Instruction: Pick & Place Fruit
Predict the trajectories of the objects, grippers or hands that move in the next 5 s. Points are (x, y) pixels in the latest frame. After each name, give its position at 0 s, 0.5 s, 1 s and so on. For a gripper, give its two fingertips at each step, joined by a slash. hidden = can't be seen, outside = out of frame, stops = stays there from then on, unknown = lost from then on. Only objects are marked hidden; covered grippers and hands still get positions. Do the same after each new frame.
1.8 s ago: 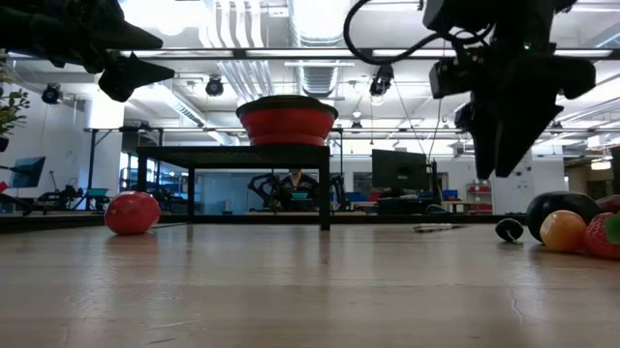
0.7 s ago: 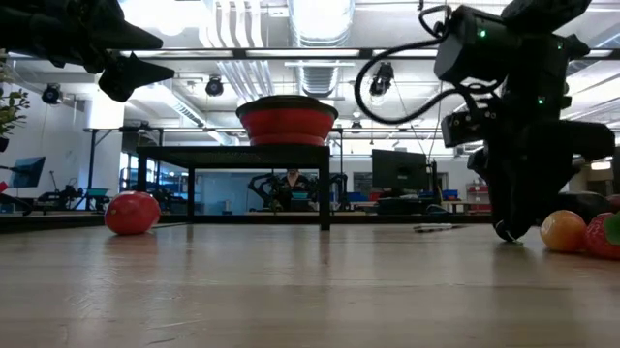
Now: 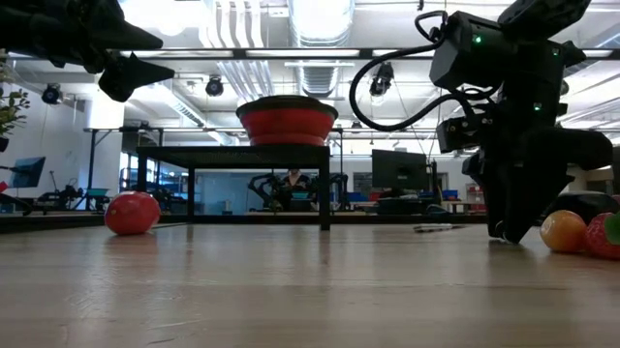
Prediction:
small dark round fruit: (508, 230) (508, 230) (508, 230) (473, 201) (381, 106) (321, 40) (318, 69) hidden hidden hidden hidden
robot's right gripper: (507, 242)/(492, 237) (507, 242)/(496, 239) (507, 242)/(496, 239) (495, 233)/(486, 231) (352, 91)/(351, 98) (313, 28)/(318, 35) (310, 72)/(316, 76) (306, 75)/(314, 80) (317, 61)/(327, 69) (367, 58)/(369, 67) (419, 27)/(411, 45)

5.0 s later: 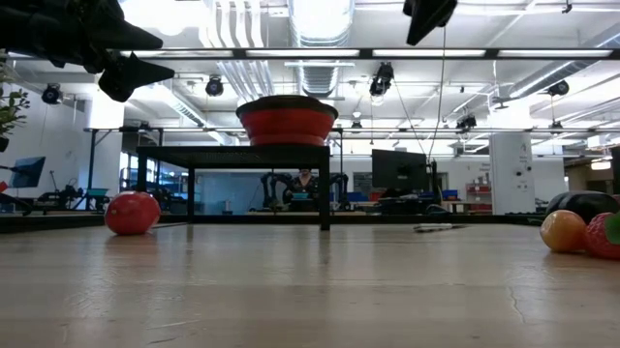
orange round fruit: (564, 231) (564, 231) (564, 231) (564, 231) (564, 231) (561, 230) (562, 231) (562, 231) (513, 205) (449, 163) (384, 115)
robot's right gripper: (419, 27)/(411, 45) (469, 58)/(461, 78) (510, 136)/(512, 144) (529, 183)/(532, 190) (546, 205)/(546, 212) (558, 233)/(557, 235) (556, 239)/(555, 240) (554, 240)/(553, 241) (522, 219)/(522, 223) (380, 121)/(384, 132) (304, 26)/(310, 37)

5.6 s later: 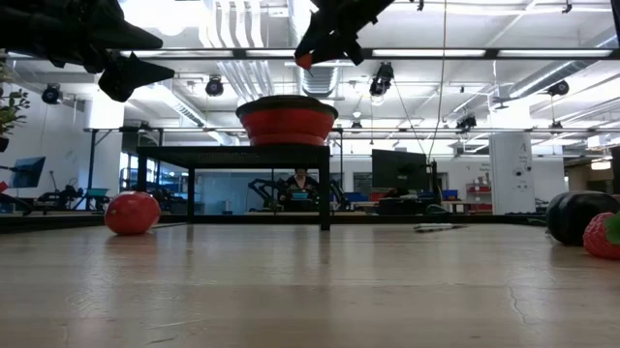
robot's right gripper: (298, 56)/(305, 64) (299, 56)/(310, 66) (319, 40)/(323, 50) (373, 12)/(366, 29) (456, 9)/(433, 37) (553, 46)/(519, 71) outside/(582, 148) outside/(586, 210) outside/(590, 247) outside/(616, 257) outside

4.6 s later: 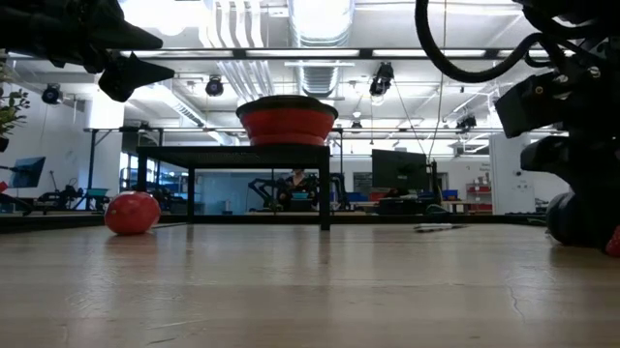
red strawberry: (618, 239) (618, 238) (617, 237) (585, 223) (431, 151) (334, 78) (315, 57) hidden hidden hidden hidden
robot's right gripper: outside/(618, 256) outside outside (615, 253)/(586, 250) (433, 184)/(426, 190) (301, 56)/(305, 67) (301, 57)/(308, 65) (307, 65)/(314, 72) (308, 62)/(319, 72) (342, 73)/(345, 82) (446, 109)/(443, 113)

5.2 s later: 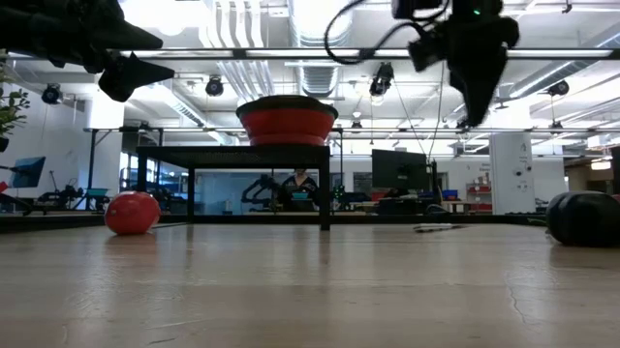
orange fruit with green leaves: hidden hidden hidden hidden hidden hidden hidden (455, 187) (383, 121) (349, 81) (322, 83)
robot's right gripper: (476, 124)/(473, 127) (512, 163)/(516, 164) (531, 205)/(537, 203) (532, 227)/(538, 225) (532, 230)/(534, 230) (540, 235)/(540, 235) (510, 228)/(510, 228) (425, 189)/(425, 189) (357, 99)/(357, 100) (336, 48)/(336, 48) (308, 71)/(308, 71)

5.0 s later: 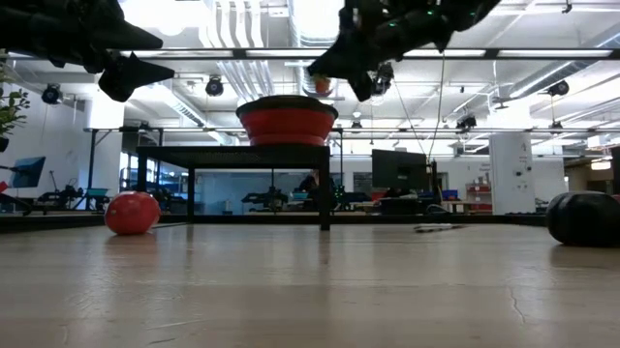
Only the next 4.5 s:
orange fruit with green leaves: (322, 83) (313, 87) (311, 90) hidden hidden hidden hidden hidden hidden hidden
robot's right gripper: (308, 71)/(308, 71) (297, 77)/(297, 77) (301, 78)/(302, 79) (304, 65)/(313, 72) (357, 67)/(361, 75) (411, 74)/(409, 85) (481, 84)/(489, 93) (538, 128)/(554, 132) (567, 173)/(599, 173) (567, 203)/(598, 200)

